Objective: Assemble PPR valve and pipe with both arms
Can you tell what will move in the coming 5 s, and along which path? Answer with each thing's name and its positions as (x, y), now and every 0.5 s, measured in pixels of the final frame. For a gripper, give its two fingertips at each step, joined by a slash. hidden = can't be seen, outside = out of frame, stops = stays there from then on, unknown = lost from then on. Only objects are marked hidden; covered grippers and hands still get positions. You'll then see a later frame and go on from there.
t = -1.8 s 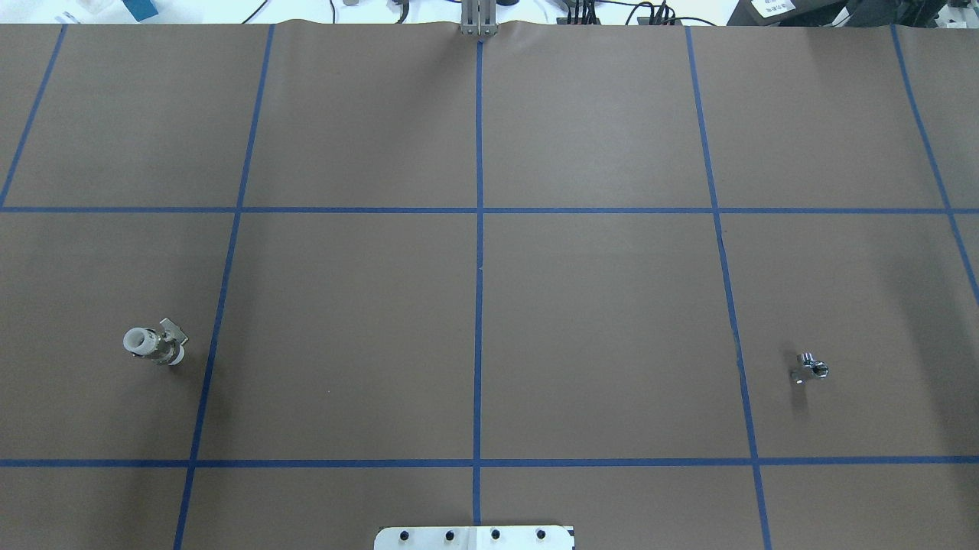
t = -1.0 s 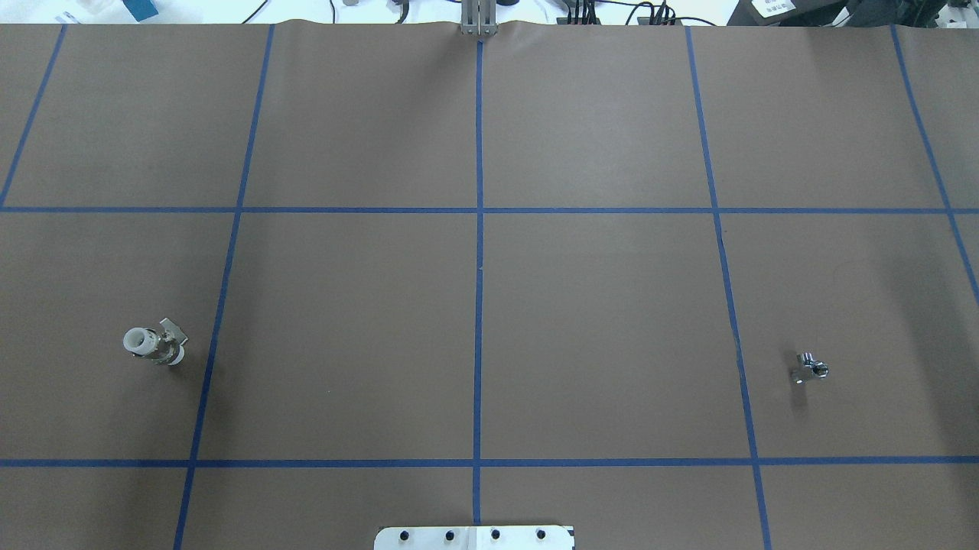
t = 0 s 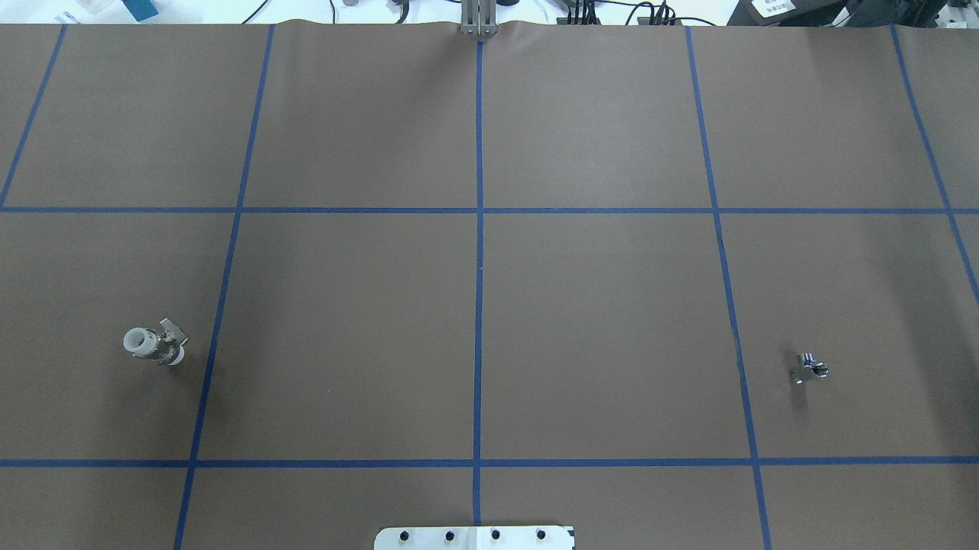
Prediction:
white PPR valve: (156, 344) (156, 344) (156, 344) (156, 344) (156, 344) (156, 344) (160, 344) (163, 344) (216, 320) (323, 300) (429, 283)
robot's left gripper: outside outside (38, 245)/(88, 256) (114, 298)/(168, 307) (126, 324)/(183, 334) (124, 339)/(181, 351) (126, 342)/(173, 352) (146, 346)/(173, 352) (192, 326)/(219, 332) (303, 298)/(332, 298) (420, 291)/(447, 283)

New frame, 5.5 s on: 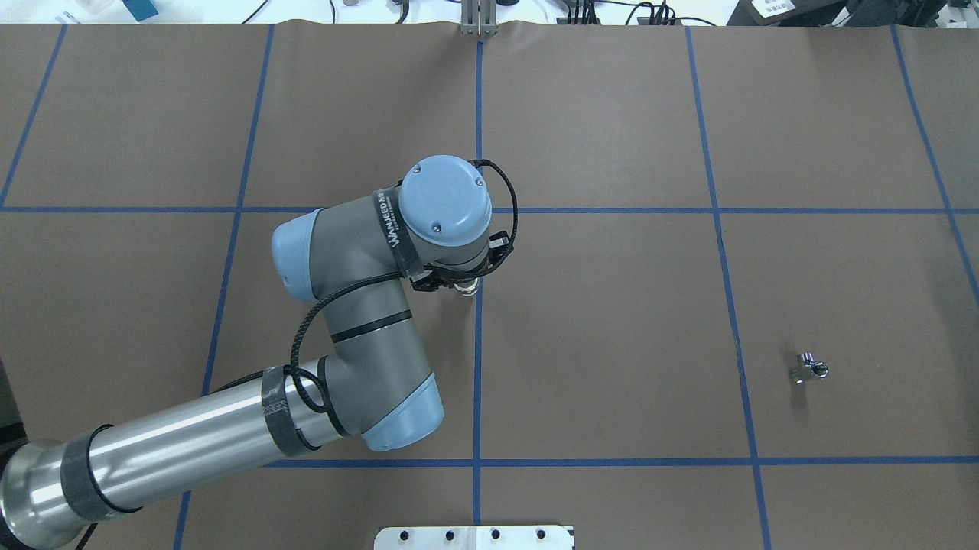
robot's left gripper: (454, 283)/(480, 273) (469, 283)/(495, 273) (466, 284)/(493, 274) (454, 285)/(505, 270) (404, 283)/(469, 277) (224, 246)/(298, 258) outside/(31, 170) outside outside stops
robot's right gripper: outside outside outside outside outside outside outside (953, 237)/outside (925, 256)/outside (864, 295)/(925, 292) (804, 327)/(865, 325)

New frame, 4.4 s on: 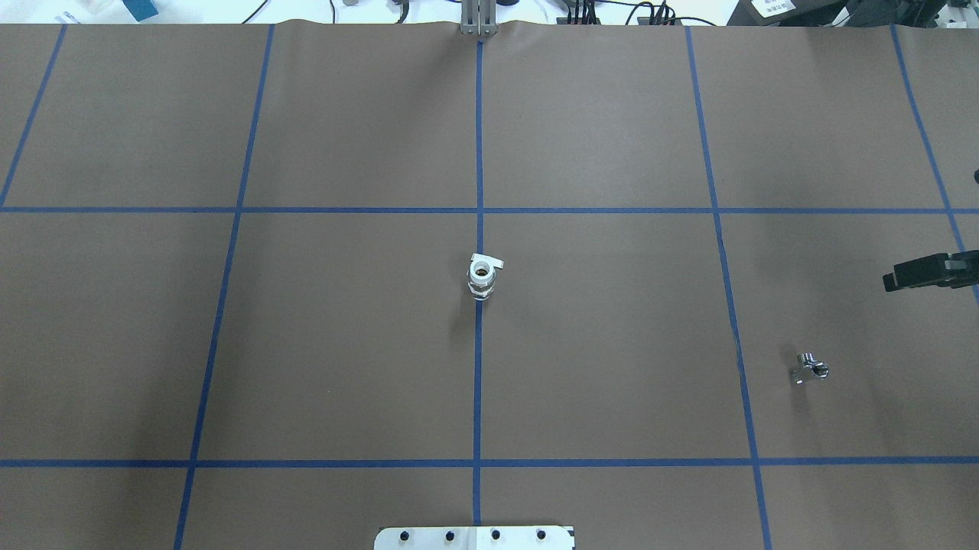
small chrome pipe fitting: (811, 367) (811, 367) (811, 367) (811, 367) (811, 367) (811, 367) (807, 366) (778, 340) (712, 296) (627, 254) (536, 239)
robot's right gripper: (884, 285)/(944, 281) (813, 320)/(875, 319) (790, 341)/(850, 336) (790, 357)/(844, 350) (795, 370)/(834, 364) (795, 371)/(833, 366) (801, 371)/(818, 369) (775, 351)/(791, 349) (704, 292)/(721, 291) (623, 249)/(642, 248) (529, 231)/(548, 233)

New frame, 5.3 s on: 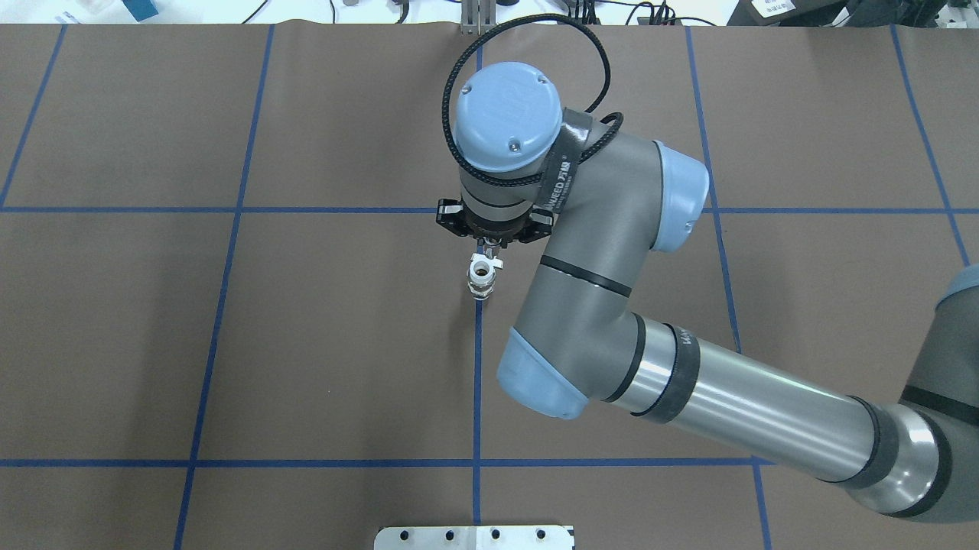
robot's right gripper: (482, 241)/(501, 243) (465, 251)/(483, 253) (471, 255)/(489, 256) (469, 257)/(488, 259) (471, 264)/(489, 266) (470, 267)/(489, 268) (451, 262)/(511, 266) (453, 227)/(518, 233) (540, 136)/(608, 139) (735, 112)/(800, 99) (906, 161)/(968, 140)

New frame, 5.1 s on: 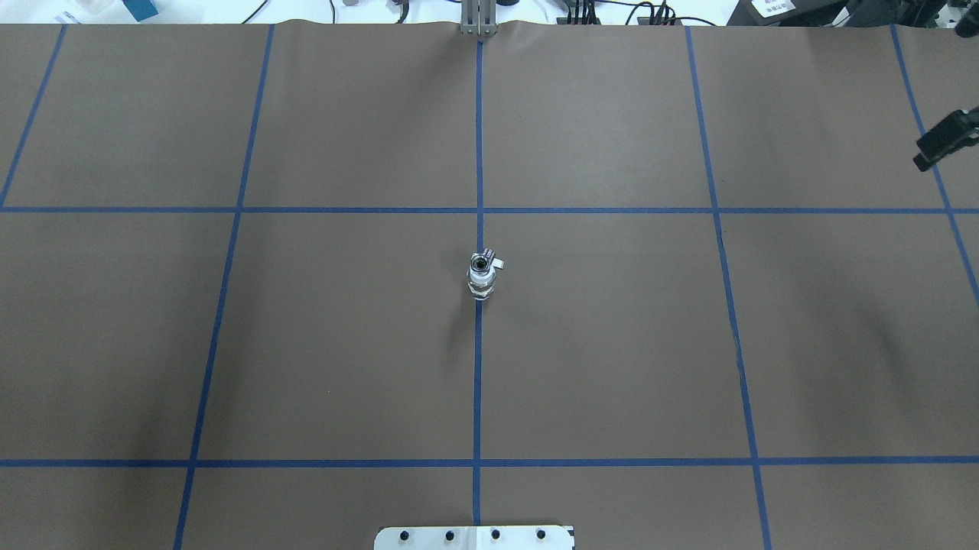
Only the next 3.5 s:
robot's right gripper: (922, 168)/outside outside outside outside stops

